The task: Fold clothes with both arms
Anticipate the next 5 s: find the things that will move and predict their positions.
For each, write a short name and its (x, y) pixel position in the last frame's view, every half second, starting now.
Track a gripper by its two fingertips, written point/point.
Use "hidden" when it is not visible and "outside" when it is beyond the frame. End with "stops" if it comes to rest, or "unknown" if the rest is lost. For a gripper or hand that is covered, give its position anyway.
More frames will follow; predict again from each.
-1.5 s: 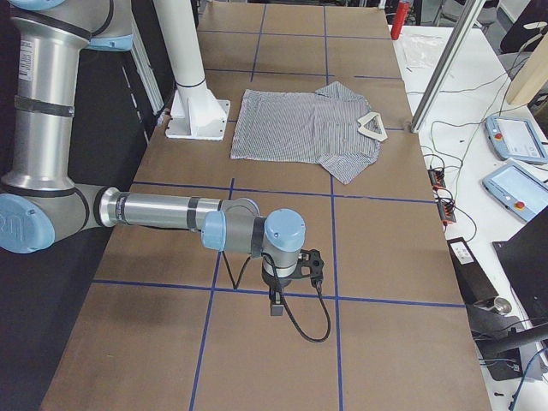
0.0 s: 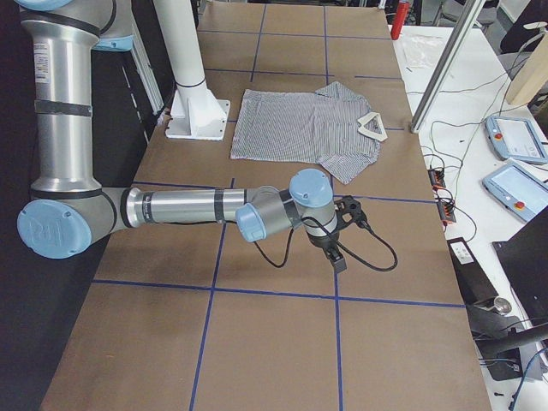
robot's right gripper: (324, 242)/(339, 267) (353, 184)/(362, 207) (363, 147)/(367, 166) (363, 158)/(365, 172) (353, 165)/(356, 179) (349, 172)/(352, 185) (347, 173)/(349, 186) (345, 174)/(348, 186) (347, 177)/(347, 179) (346, 165)/(346, 165) (343, 141)/(343, 141)

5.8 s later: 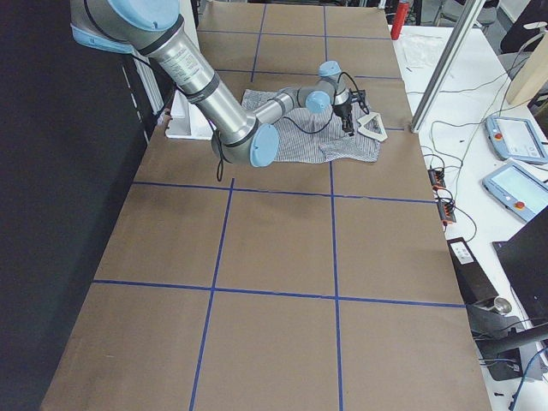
robot's left gripper: outside (348, 0)/(339, 8) (351, 38)/(349, 43) (345, 65)/(347, 70) (342, 77)/(343, 81) (341, 80)/(342, 84) (339, 81)/(341, 85) (340, 83)/(340, 85) (340, 85)/(340, 85) (343, 86)/(343, 86) (345, 90)/(345, 90)
robot's right gripper: (352, 133)/(352, 136) (363, 114)/(365, 127) (367, 128)/(373, 145) (367, 136)/(375, 155) (367, 138)/(375, 156) (367, 139)/(375, 158) (366, 142)/(374, 161) stops

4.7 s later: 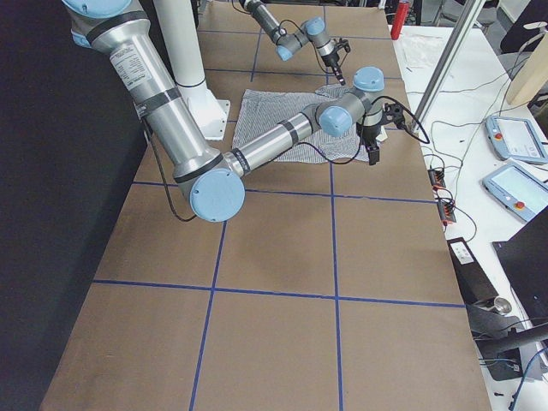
robot's left gripper: (344, 86)/(344, 86) (347, 95)/(347, 95) (349, 99)/(349, 101) (340, 89)/(341, 96) (315, 85)/(313, 91) (286, 85)/(284, 90) (256, 85)/(255, 90) (251, 86)/(250, 92) stops
robot's right gripper: (365, 146)/(372, 164) (365, 146)/(372, 164) (365, 146)/(372, 165) (359, 138)/(364, 157) (319, 122)/(319, 139) (272, 123)/(268, 140) (256, 127)/(252, 143) stops

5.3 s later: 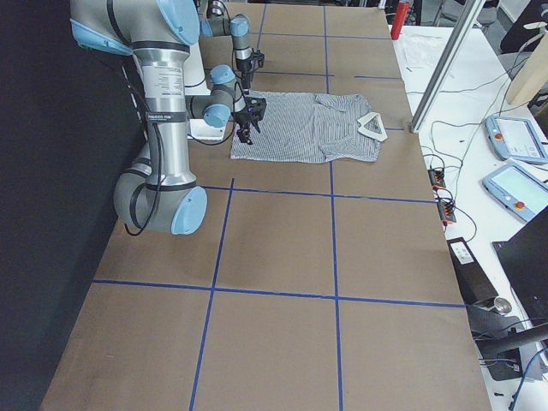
robot's left gripper: (250, 91)/(248, 96) (249, 93)/(248, 96) (249, 94)/(249, 94) (248, 94)/(248, 94) (248, 95)/(248, 95) (248, 95)/(248, 95) (248, 95)/(248, 95) (248, 95)/(248, 95) (248, 95)/(248, 95) (246, 89)/(246, 89) (242, 58)/(242, 59)
robot's right gripper: (256, 128)/(251, 144) (256, 127)/(251, 144) (256, 128)/(251, 144) (249, 137)/(244, 150) (243, 144)/(239, 156) (239, 150)/(235, 161) (236, 152)/(232, 162) (235, 154)/(232, 162) (233, 156)/(233, 156) (235, 147)/(235, 147) (227, 118)/(227, 118)

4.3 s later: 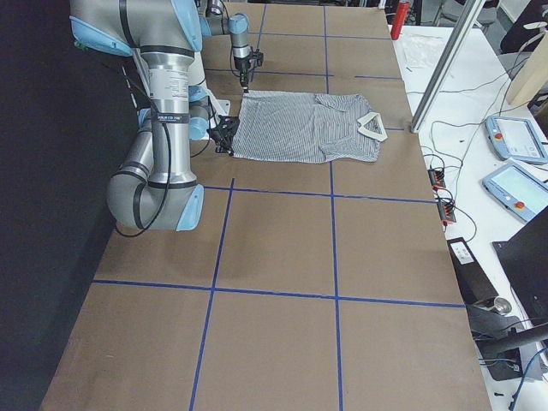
striped polo shirt: (307, 127) (305, 123) (303, 120) (306, 120) (315, 123) (325, 127) stops
robot's left gripper: (248, 94)/(247, 94) (241, 71)/(241, 72) (252, 50)/(251, 50) (292, 47)/(292, 47) (325, 57)/(325, 57) (346, 77)/(346, 77) (348, 83)/(348, 83) (338, 76)/(336, 83) (309, 81)/(308, 89) (300, 88)/(299, 93) (296, 92)/(295, 97)
robot's right gripper: (234, 153)/(234, 153) (230, 129)/(230, 130) (234, 108)/(234, 108) (274, 105)/(274, 106) (321, 120)/(321, 120) (352, 141)/(352, 141) (355, 150)/(355, 150) (352, 141)/(351, 150) (348, 135)/(347, 151) stops

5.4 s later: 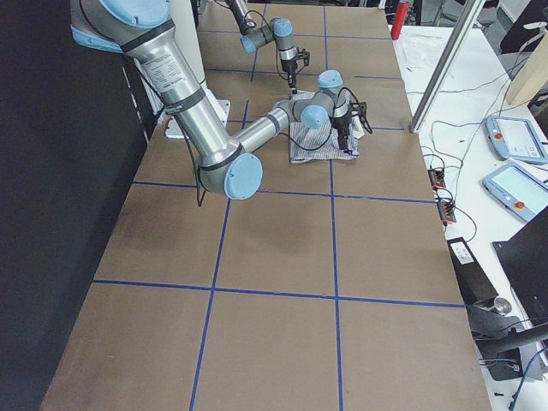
striped polo shirt: (325, 128) (330, 118) (336, 108) (342, 103) (348, 103) stops
robot's left gripper: (296, 94)/(296, 96) (301, 91)/(301, 91) (330, 74)/(330, 75) (369, 73)/(369, 74) (372, 65)/(370, 73) (367, 59)/(364, 70) stops
robot's right gripper: (348, 137)/(347, 152) (348, 137)/(347, 153) (348, 137)/(347, 153) (348, 134)/(347, 150) (345, 125)/(344, 141) (351, 114)/(349, 126) (350, 117)/(348, 126) (348, 121)/(346, 130) (349, 122)/(346, 131) (348, 125)/(348, 125) (338, 122)/(338, 122)

